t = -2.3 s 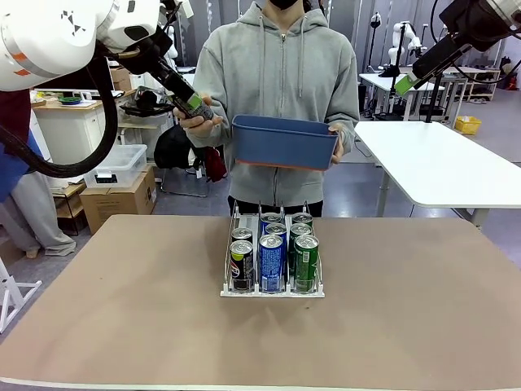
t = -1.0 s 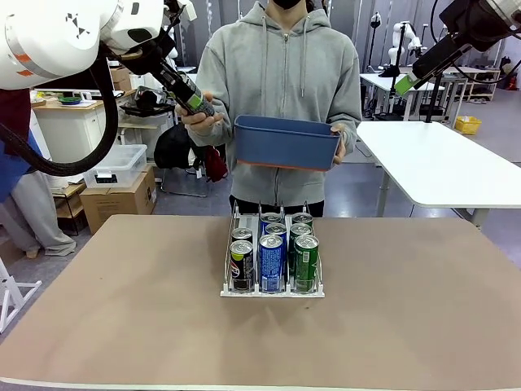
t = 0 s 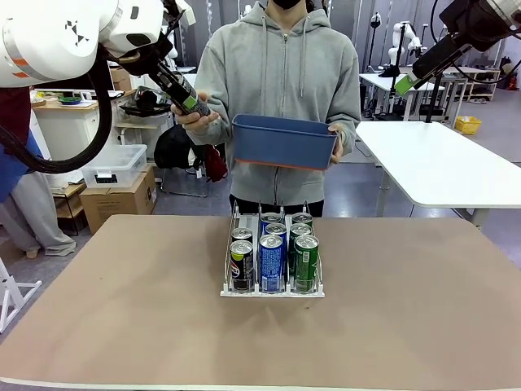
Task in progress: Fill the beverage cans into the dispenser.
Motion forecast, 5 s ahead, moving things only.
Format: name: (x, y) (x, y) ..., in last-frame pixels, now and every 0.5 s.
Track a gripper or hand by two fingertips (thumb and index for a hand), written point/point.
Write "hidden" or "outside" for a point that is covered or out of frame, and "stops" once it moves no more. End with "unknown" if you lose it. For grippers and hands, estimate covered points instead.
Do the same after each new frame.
black Pepsi can: (192, 99) (193, 99) (192, 102) (192, 105) (191, 112) (188, 144) (200, 174) (196, 195) (204, 199) (223, 215) (235, 247)
blue plastic bin: (284, 142) (283, 140) (279, 139) (272, 139) (269, 142) (285, 145) (287, 144) (291, 145) stops
left gripper: (193, 106)/(193, 98) (195, 106)/(194, 98) (195, 107)/(193, 100) (195, 108)/(193, 101) (195, 114)/(191, 108) (195, 145)/(182, 143) (209, 174)/(193, 172) (205, 196)/(188, 191) (213, 201)/(195, 196) (231, 217)/(214, 212) (238, 254)/(230, 243)
hand on the left: (205, 96)/(180, 112) (206, 97)/(182, 113) (216, 102)/(209, 134) (221, 110)/(225, 149) (223, 117)/(225, 151) (240, 124)/(236, 156) (243, 123)/(239, 155) (247, 125)/(243, 156) stops
hand on the right: (328, 129)/(334, 155) (329, 127)/(334, 154) (324, 124)/(330, 151) (317, 124)/(323, 150) (315, 126)/(320, 151) (331, 129)/(335, 154) (334, 128)/(338, 153) stops

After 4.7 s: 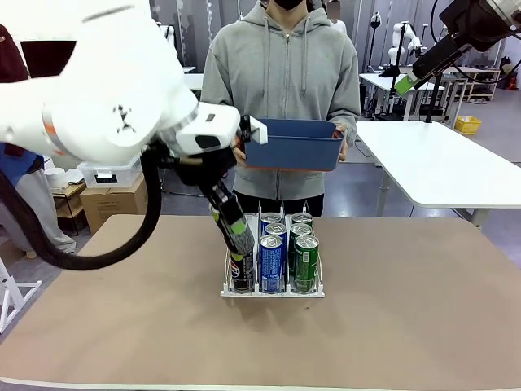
black Pepsi can: (234, 229) (235, 260) (236, 259) (236, 261) (238, 263) (239, 259) (240, 254) (241, 257) (241, 262) stops
black Pepsi can: (242, 266) (242, 266) (242, 266) (242, 266) (243, 263) (244, 257) (246, 250) stops
black Pepsi can: (242, 252) (242, 252) (242, 252) (242, 252) (242, 250) (243, 244) (244, 238) stops
left gripper: (241, 231)/(225, 226) (236, 269)/(233, 255) (237, 267)/(234, 254) (236, 270)/(234, 256) (239, 270)/(236, 258) (241, 267)/(238, 254) (242, 262)/(238, 249) (243, 263)/(239, 251) (244, 266)/(240, 253) (244, 265)/(240, 255) (243, 260)/(237, 255)

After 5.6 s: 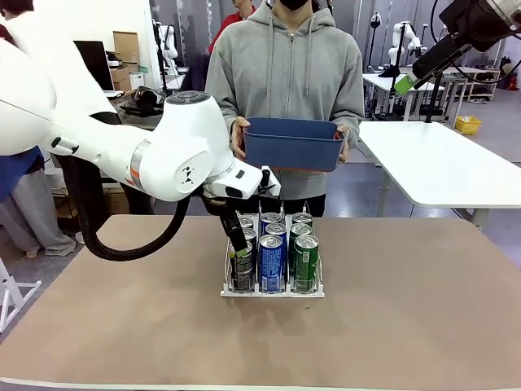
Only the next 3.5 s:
left gripper: (243, 254)/(233, 254) (225, 218)/(221, 216) (196, 153)/(190, 154) (186, 94)/(180, 96) (188, 68)/(183, 72) (192, 74)/(186, 79) (190, 68)/(184, 74) (190, 68)/(184, 74)

